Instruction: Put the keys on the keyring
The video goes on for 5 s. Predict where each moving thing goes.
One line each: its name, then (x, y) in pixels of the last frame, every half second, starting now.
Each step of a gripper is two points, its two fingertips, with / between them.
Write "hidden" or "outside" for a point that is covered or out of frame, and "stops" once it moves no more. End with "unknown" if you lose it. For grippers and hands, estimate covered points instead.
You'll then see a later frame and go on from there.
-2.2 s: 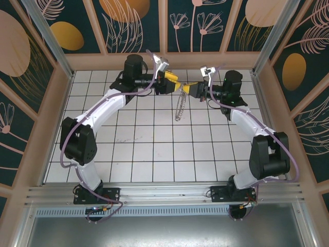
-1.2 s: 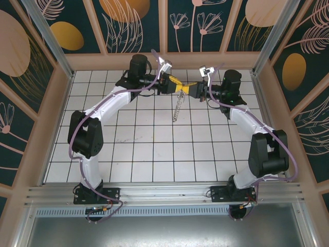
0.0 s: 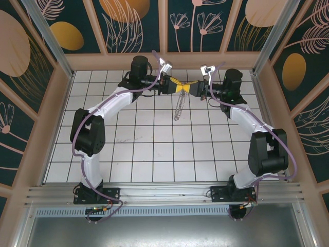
large metal keyring with small rings: (180, 103) (182, 102) (182, 96) (182, 96) (182, 98) (181, 99) (181, 95) (179, 90) (178, 89) stops
key with purple tag: (183, 92) (184, 91) (184, 87) (185, 87) (185, 88) (186, 88) (185, 87) (186, 83) (187, 80) (184, 80) (182, 81)
robot's left gripper: (182, 86)/(182, 87) (182, 85)/(182, 85) (182, 81)/(182, 81) (182, 80)/(182, 80) (181, 80)/(181, 80) (182, 82)/(182, 82) (180, 80)/(180, 80) (179, 74)/(179, 74) stops
robot's right gripper: (184, 86)/(184, 86) (185, 85)/(186, 84) (189, 85)/(190, 84) (188, 83)/(189, 82) (187, 82)/(187, 82) (187, 87)/(187, 87) (180, 90)/(181, 89) (191, 85)/(193, 83) (191, 73)/(192, 72) (185, 70)/(186, 70) (184, 70)/(185, 70)

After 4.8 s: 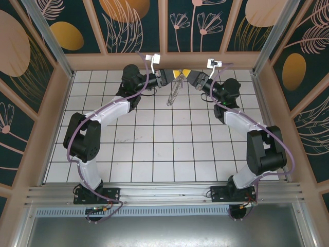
large metal keyring with small rings: (175, 89) (176, 89) (176, 90) (176, 90) (179, 93) (179, 93) (180, 96) (181, 97) (181, 97) (181, 96) (179, 94)
key with purple tag: (182, 81) (181, 81) (181, 83) (182, 84) (184, 85) (184, 84) (185, 87) (186, 88) (186, 88) (185, 88) (183, 86)
robot's left gripper: (178, 72)/(178, 72) (178, 72)/(178, 72) (178, 72)/(178, 72) (179, 73)/(179, 73) (181, 76)/(182, 76) (180, 76)/(180, 76) (182, 78)/(182, 78) (183, 79)/(183, 79) (183, 79)/(183, 79) stops
robot's right gripper: (184, 70)/(185, 70) (183, 71)/(184, 71) (183, 72)/(183, 71) (182, 76)/(184, 76) (184, 78)/(185, 77) (192, 79)/(193, 77) (188, 79)/(189, 77) (187, 78)/(187, 76) (187, 78)/(188, 77) (187, 80)/(187, 79) (185, 78)/(185, 78)

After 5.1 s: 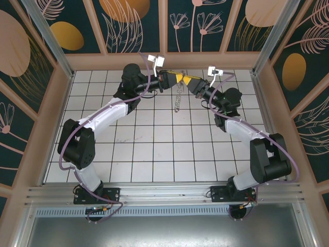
large metal keyring with small rings: (179, 93) (179, 93) (183, 97) (183, 99) (183, 99) (182, 100) (187, 97) (181, 93) (184, 97) (181, 100) (181, 97)
key with purple tag: (183, 85) (183, 85) (185, 87) (187, 88) (186, 88) (186, 89) (191, 89) (189, 85) (187, 88) stops
robot's left gripper: (181, 76)/(182, 76) (181, 74)/(181, 74) (183, 80)/(183, 80) (184, 81)/(184, 81) (184, 81)/(184, 81) (184, 81)/(184, 81) (180, 77)/(182, 80) (175, 64)/(178, 70) (179, 75)/(180, 78) (180, 77)/(181, 80) (181, 79)/(182, 81)
robot's right gripper: (184, 78)/(185, 77) (184, 75)/(184, 75) (188, 77)/(189, 76) (190, 78)/(190, 77) (186, 80)/(186, 79) (187, 80)/(187, 80) (191, 81)/(191, 81) (186, 76)/(186, 76) (184, 80)/(184, 80) stops

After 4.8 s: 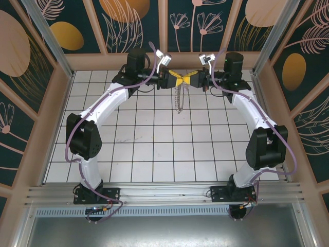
robot's right gripper: (183, 79)/(183, 79) (183, 78)/(183, 78) (187, 76)/(189, 74) (197, 81)/(200, 78) (190, 84)/(192, 80) (189, 80)/(190, 78) (187, 83)/(187, 83) (189, 87)/(190, 85) (189, 79)/(191, 76) (189, 80)/(189, 80) (185, 85)/(185, 85)

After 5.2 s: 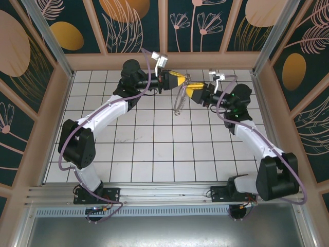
robot's left gripper: (184, 78)/(184, 78) (182, 75)/(182, 75) (182, 72)/(182, 72) (183, 73)/(183, 73) (183, 72)/(183, 73) (170, 62)/(174, 65) (177, 71)/(179, 73) (179, 72)/(180, 74) (181, 72)/(182, 74) stops
robot's right gripper: (187, 89)/(188, 87) (197, 76)/(199, 74) (191, 71)/(192, 71) (187, 72)/(187, 71) (186, 71)/(186, 71) (190, 66)/(190, 66) (185, 73)/(185, 73) stops

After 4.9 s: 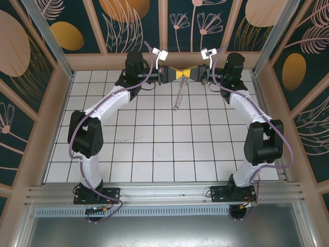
large metal keyring with small rings: (180, 93) (182, 92) (179, 90) (178, 90) (174, 89) (181, 88) (179, 87) (179, 88) (180, 88) (178, 89) (177, 88)
robot's left gripper: (181, 73)/(181, 74) (180, 75)/(180, 75) (182, 71)/(182, 71) (182, 70)/(182, 70) (182, 69)/(182, 69) stops
robot's right gripper: (183, 72)/(183, 72) (186, 74)/(186, 72) (187, 78)/(187, 77) (185, 80)/(185, 80) (182, 85)/(182, 83) (197, 69)/(198, 68) (190, 66)/(190, 66) (186, 65)/(187, 65) (184, 65)/(184, 65) stops

